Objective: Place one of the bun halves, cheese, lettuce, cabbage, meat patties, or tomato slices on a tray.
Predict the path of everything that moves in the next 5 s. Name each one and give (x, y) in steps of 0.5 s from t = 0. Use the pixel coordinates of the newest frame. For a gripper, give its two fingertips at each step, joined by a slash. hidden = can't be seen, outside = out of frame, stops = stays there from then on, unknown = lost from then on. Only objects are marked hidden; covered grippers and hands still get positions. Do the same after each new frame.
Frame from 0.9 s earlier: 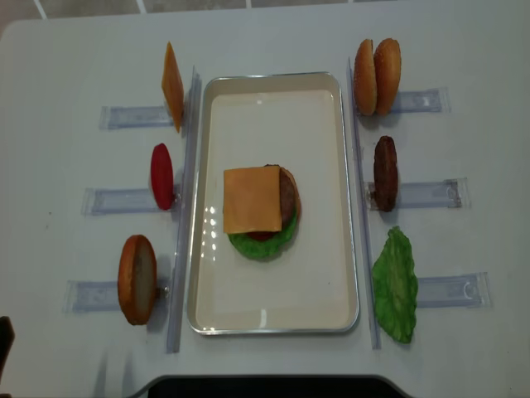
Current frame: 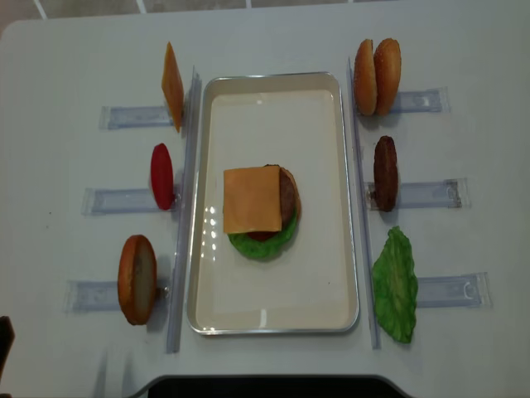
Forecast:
sesame top bun half: (365, 77) (365, 77) (365, 77) (365, 77) (365, 77) (364, 73) (362, 62) (359, 51) (338, 86) (308, 161) (235, 163)
black robot gripper: outside outside outside outside outside (359, 57)/(389, 48) (356, 51)/(380, 44) (353, 45)/(370, 41) (331, 84)/(344, 82) (303, 159)/(317, 156) (234, 159)/(245, 165)

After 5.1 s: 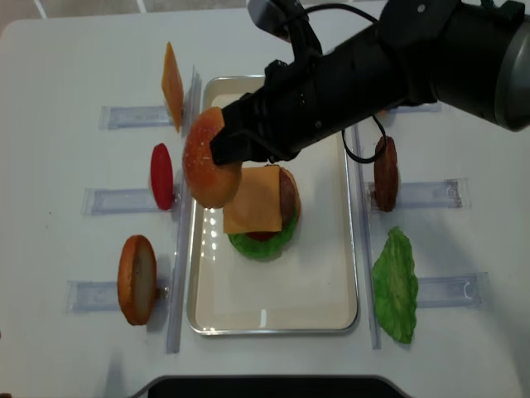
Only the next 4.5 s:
sesame top bun half: (213, 158) (247, 176) (248, 189) (249, 198) (255, 202) stops
black robot gripper: (213, 154)/(222, 163) (246, 172)/(254, 181) (247, 185)/(256, 194) (247, 190)/(261, 204) (276, 139)/(297, 144) (436, 72)/(474, 67) outside outside outside outside

